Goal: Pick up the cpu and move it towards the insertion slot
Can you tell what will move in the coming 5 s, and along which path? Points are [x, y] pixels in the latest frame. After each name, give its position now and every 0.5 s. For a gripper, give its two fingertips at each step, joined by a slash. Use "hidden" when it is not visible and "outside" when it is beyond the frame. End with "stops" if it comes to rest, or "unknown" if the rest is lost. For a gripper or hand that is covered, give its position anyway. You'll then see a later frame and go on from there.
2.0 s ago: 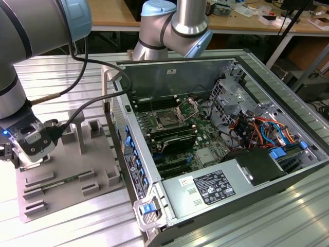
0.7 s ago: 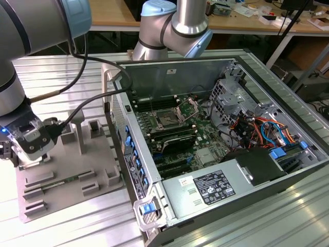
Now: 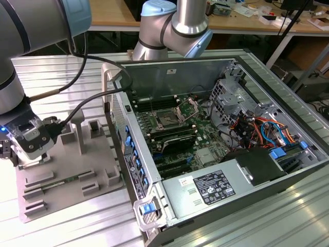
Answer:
square silver CPU: [30, 156] [29, 156] [29, 155] [28, 154] [28, 154] [28, 153] [27, 152] [27, 151] [26, 151] stops
gripper: [42, 154]/[18, 161] [42, 153]/[17, 160] [42, 153]/[17, 160] [41, 152]/[16, 159] [41, 151]/[16, 158] [41, 150]/[15, 157] [40, 150]/[15, 156] [40, 149]/[14, 156] [39, 148]/[14, 155] stops

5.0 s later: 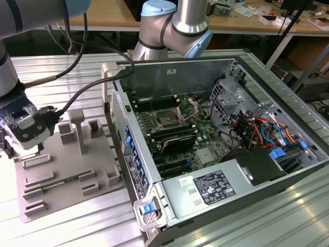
square silver CPU: [25, 149] [25, 148] [25, 147] [24, 146] [23, 145] [23, 144] [23, 144] [22, 143] [21, 142] stops
gripper: [39, 146]/[13, 153] [38, 146]/[12, 152] [38, 145]/[12, 152] [37, 143]/[11, 150] [37, 143]/[10, 149] [37, 142]/[10, 149] [36, 141]/[9, 148] [36, 140]/[9, 147] stops

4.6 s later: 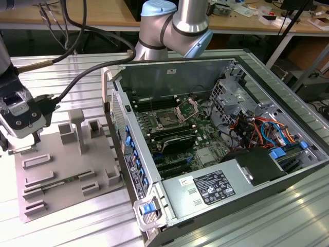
square silver CPU: [21, 141] [21, 140] [20, 139] [19, 138] [18, 136] [17, 135] [17, 133] [16, 132] [15, 130] [14, 129] [13, 127]
gripper: [35, 139]/[8, 145] [35, 138]/[7, 144] [34, 137]/[6, 144] [34, 136]/[6, 143] [33, 134]/[5, 141] [32, 133]/[4, 139] [31, 131]/[2, 138] [31, 130]/[2, 137] [30, 128]/[1, 135] [30, 127]/outside [29, 126]/outside

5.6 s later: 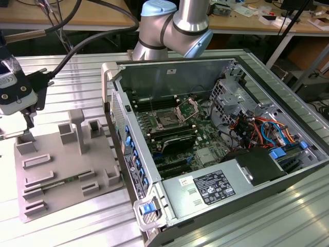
square silver CPU: [12, 126] [12, 124] [11, 123] [11, 122] [10, 121] [9, 119] [8, 118] [7, 116] [7, 115] stops
gripper: [28, 124]/outside [27, 123]/outside [27, 121]/outside [26, 120]/outside [25, 119]/outside [25, 117]/outside [24, 116]/outside [24, 114]/outside [23, 113]/outside stops

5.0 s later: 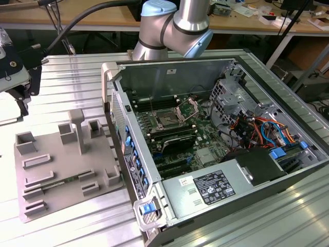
square silver CPU: [6, 113] [5, 112] [4, 110] [4, 110] [3, 109] [2, 107] [2, 106] [2, 105] [1, 104] stops
gripper: [22, 111]/outside [21, 110]/outside [21, 109]/outside [20, 108]/outside [20, 107]/outside [19, 106]/outside [19, 105]/outside [18, 104]/outside stops

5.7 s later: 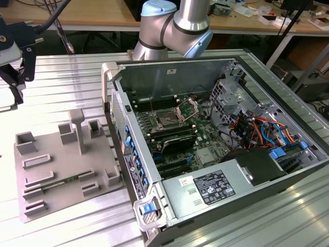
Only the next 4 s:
square silver CPU: [0, 101] [0, 100] [1, 99] [2, 99] [3, 99] [7, 98] [12, 98] [17, 98] [18, 98]
gripper: [16, 99]/outside [16, 98]/outside [16, 98]/outside [18, 98]/outside [21, 98]/outside [24, 97]/outside [28, 97]/outside [34, 96]/[0, 102] [35, 96]/[2, 102]

